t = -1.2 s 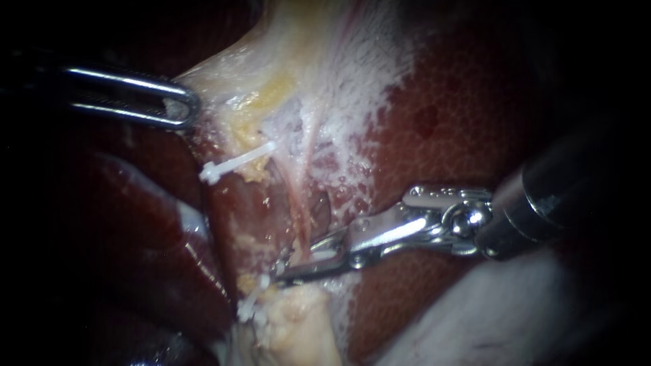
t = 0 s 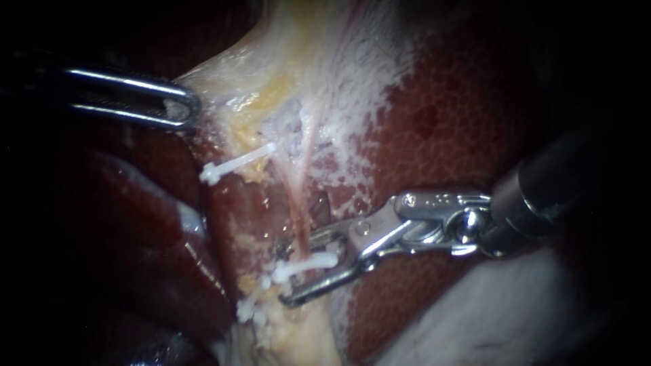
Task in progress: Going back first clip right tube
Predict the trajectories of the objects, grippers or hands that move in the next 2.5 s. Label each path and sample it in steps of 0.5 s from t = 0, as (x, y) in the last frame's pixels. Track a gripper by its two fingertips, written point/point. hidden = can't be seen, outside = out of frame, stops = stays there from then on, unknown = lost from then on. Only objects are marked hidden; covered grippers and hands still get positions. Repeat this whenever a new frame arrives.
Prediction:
white surgical clip: (305, 265) (306, 266) (306, 266) (306, 267) (307, 267) (318, 267)
pale gallbladder tissue: (277, 73) (276, 74) (276, 75) (276, 76) (277, 77) (291, 85)
left gripper: (197, 116)/(194, 108) (197, 117)/(193, 109) (196, 117)/(193, 109) (196, 119)/(193, 111) (197, 121)/(194, 113) (228, 149)/(226, 140)
right gripper: (279, 250)/(284, 301) (312, 235)/(317, 293) (344, 220)/(350, 285) (370, 205)/(377, 273) (386, 189)/(396, 258) (386, 188)/(396, 257)

